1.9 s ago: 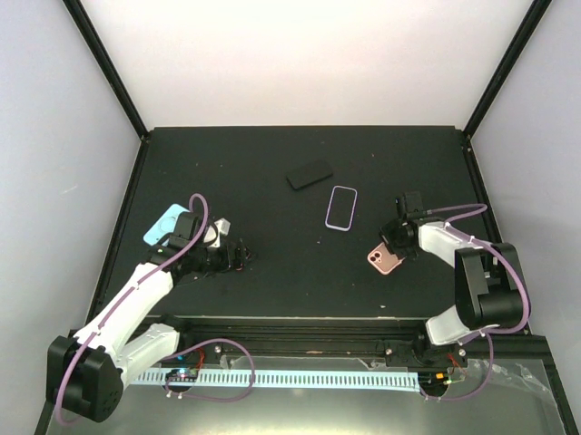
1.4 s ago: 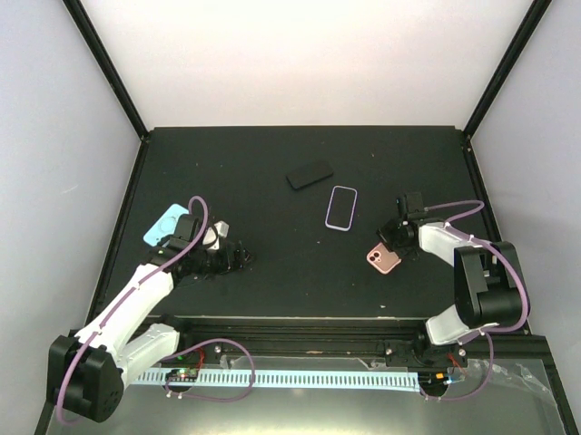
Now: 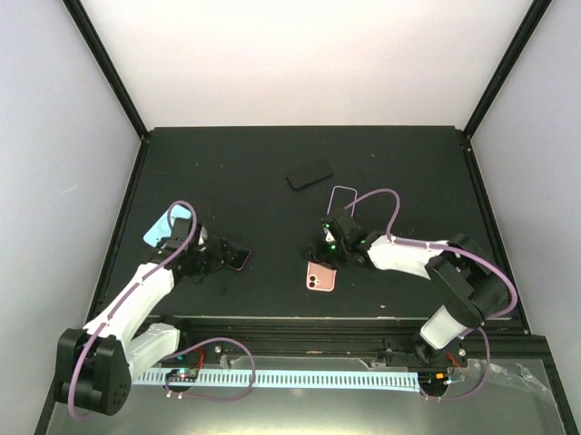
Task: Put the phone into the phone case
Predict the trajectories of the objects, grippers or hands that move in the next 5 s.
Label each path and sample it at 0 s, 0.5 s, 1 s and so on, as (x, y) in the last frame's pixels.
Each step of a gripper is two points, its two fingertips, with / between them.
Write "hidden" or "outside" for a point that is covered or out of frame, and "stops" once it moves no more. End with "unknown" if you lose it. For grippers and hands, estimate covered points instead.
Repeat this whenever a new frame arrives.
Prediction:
left gripper: (234, 248)/(218, 269) (224, 239)/(201, 256) (218, 241)/(194, 272) (222, 236)/(198, 271) (228, 235)/(204, 268) (232, 234)/(211, 264) (232, 234)/(213, 263) (231, 234)/(215, 263) (231, 235)/(217, 261) stops
right gripper: (304, 254)/(335, 267) (297, 248)/(315, 261) (297, 248)/(312, 261) (301, 250)/(315, 263) (302, 250)/(317, 264) (302, 250)/(317, 264) (302, 250)/(317, 264) (303, 252)/(317, 266) (304, 252)/(318, 266) (306, 250)/(319, 266) (308, 247)/(323, 265)

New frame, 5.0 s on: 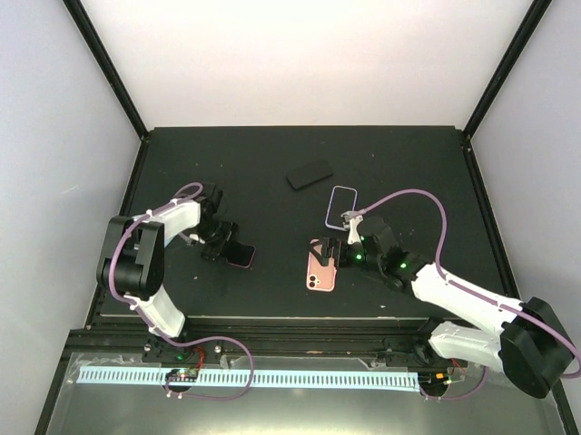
black phone with magenta edge: (231, 252) (245, 263) (256, 271) (260, 275) (263, 278) (264, 279) (270, 275) (283, 264) (313, 249) (329, 256) (328, 257)
left gripper: (234, 237)/(221, 262) (250, 246)/(231, 271) (258, 253)/(239, 280) (260, 256)/(241, 284) (261, 258)/(243, 287) (261, 259)/(243, 289) (265, 256)/(243, 284) (263, 247)/(244, 274) (277, 254)/(272, 258) (291, 260)/(285, 263) (303, 262)/(298, 265)
right gripper: (308, 247)/(323, 265) (310, 244)/(323, 261) (296, 257)/(308, 268) (287, 263)/(296, 273) (278, 268)/(285, 278) (277, 270)/(284, 279) (280, 271)/(285, 279) (291, 264)/(295, 271) (320, 258)/(323, 265) (334, 263)/(337, 269) (334, 263)/(336, 270)

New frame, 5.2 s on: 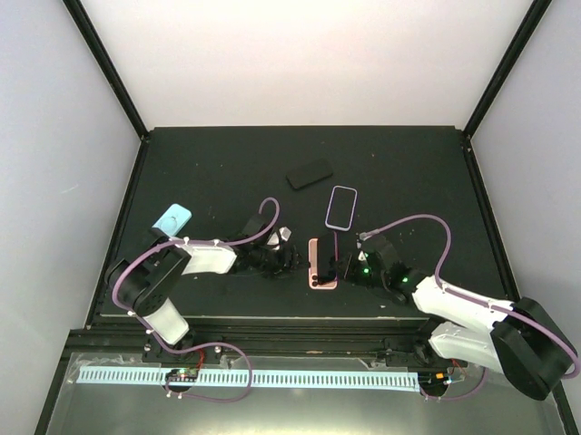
pink phone case: (322, 264) (322, 264) (318, 262) (313, 262) (310, 262) stops
black phone with magenta edge: (327, 257) (326, 259) (316, 259) (312, 260) (309, 261) stops
left gripper: (309, 263)/(304, 266) (312, 260)/(309, 264) (311, 257)/(307, 261) (307, 259)/(301, 263) (301, 264)/(296, 268) (302, 262)/(297, 266) (303, 257)/(298, 260) (303, 256)/(299, 259) (301, 255)/(296, 258) (299, 256)/(294, 259) (294, 260)/(292, 263)
right gripper: (333, 264)/(336, 270) (331, 265)/(335, 271) (326, 265)/(330, 270) (321, 265)/(326, 269) (320, 265)/(324, 270) (323, 267)/(327, 270) (323, 262)/(326, 266) stops

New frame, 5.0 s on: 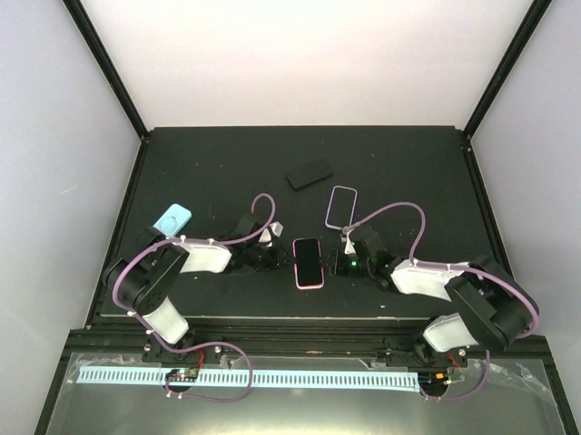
pink phone case: (309, 264) (307, 263) (302, 263) (295, 265) (293, 264) (291, 263) (290, 263) (289, 263) (286, 254) stops
black phone with magenta edge: (308, 262) (306, 262) (301, 262) (295, 263) (293, 263) (290, 262) (290, 262) (289, 263) (286, 254) stops
left gripper: (294, 260)/(291, 264) (293, 260)/(290, 264) (290, 261)/(287, 265) (285, 261)/(281, 264) (284, 260)/(279, 264) (283, 260)/(278, 264) (282, 261)/(277, 264) (281, 262)/(277, 265) (276, 258)/(274, 260) stops
right gripper: (320, 261)/(324, 266) (314, 257)/(320, 262) (309, 253)/(315, 258) (305, 256)/(310, 262) (302, 255)/(307, 260) (299, 253)/(304, 259) (297, 255)/(303, 261) (297, 258)/(302, 263) (293, 252)/(297, 256) stops

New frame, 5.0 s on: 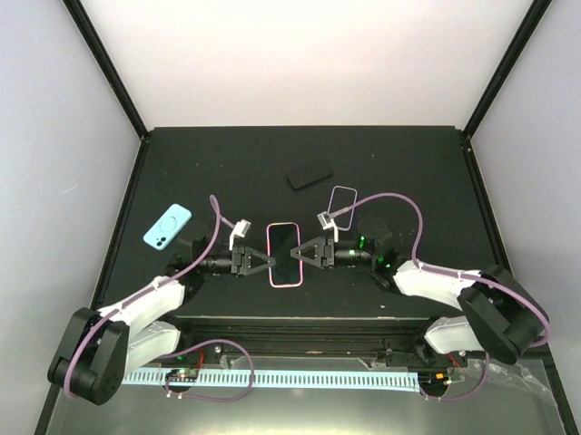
pink phone case: (285, 255) (287, 261) (289, 263) (287, 253) (287, 238) (288, 239) (288, 244) (288, 251) (292, 255) (292, 260) (291, 261)
black phone with magenta edge: (285, 255) (287, 261) (289, 263) (287, 253) (287, 238) (288, 239) (288, 244) (288, 251) (292, 255) (292, 260) (291, 261)
left gripper: (275, 261)/(273, 264) (277, 267)/(275, 270) (279, 269)/(276, 271) (278, 258)/(276, 261) (280, 245)/(277, 248) (281, 245)/(278, 248) (280, 250)/(278, 253) (281, 255)/(278, 259) (283, 255)/(279, 261) (284, 258)/(279, 264) (270, 229)/(262, 237)
right gripper: (290, 251)/(294, 255) (288, 236)/(292, 239) (294, 236)/(296, 239) (297, 246)/(299, 250) (299, 259)/(301, 263) (301, 260)/(303, 263) (302, 260)/(305, 263) (307, 256)/(310, 260) (316, 256)/(319, 261) (320, 256)/(323, 261) (321, 251)/(324, 256)

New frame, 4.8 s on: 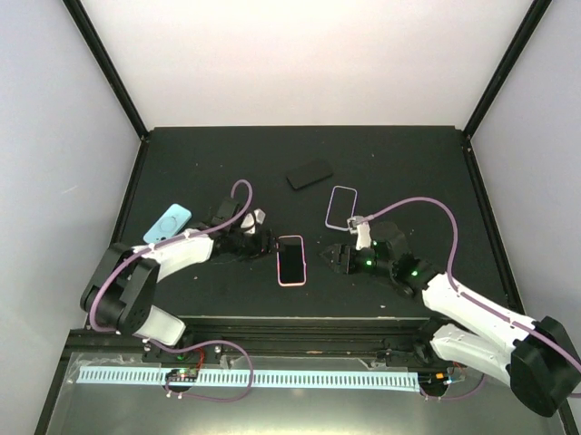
light blue phone case: (167, 227) hidden (167, 227) (167, 227) (168, 227) (182, 226) (193, 225) (198, 224) (220, 230) (244, 237) (264, 243)
left gripper: (284, 242)/(275, 249) (249, 210)/(242, 218) (192, 197)/(182, 209) (172, 190)/(160, 204) (171, 193)/(153, 212) (189, 205)/(163, 226) (206, 213)/(172, 234) (218, 217)/(178, 231) (236, 223)/(209, 235) (254, 229)/(241, 239) (271, 236)/(266, 243)
right gripper: (320, 253)/(324, 258) (321, 248)/(325, 253) (321, 247)/(324, 252) (320, 245)/(324, 251) (320, 245)/(323, 250) (320, 246)/(323, 252) (319, 248)/(323, 253) (319, 248)/(322, 254) (315, 251)/(319, 256) (312, 253)/(316, 258) (299, 255)/(302, 260)

